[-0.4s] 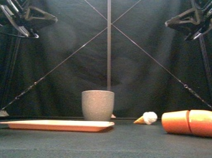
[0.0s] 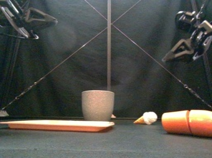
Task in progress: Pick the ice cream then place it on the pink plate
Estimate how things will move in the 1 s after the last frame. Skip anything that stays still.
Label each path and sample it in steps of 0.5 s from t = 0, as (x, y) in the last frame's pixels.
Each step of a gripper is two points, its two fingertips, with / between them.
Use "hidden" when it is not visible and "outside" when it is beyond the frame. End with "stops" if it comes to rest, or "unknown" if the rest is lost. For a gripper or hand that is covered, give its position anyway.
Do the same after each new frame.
right gripper: (163, 60)/(164, 61) (152, 79)/(154, 86) (150, 105)/(154, 109)

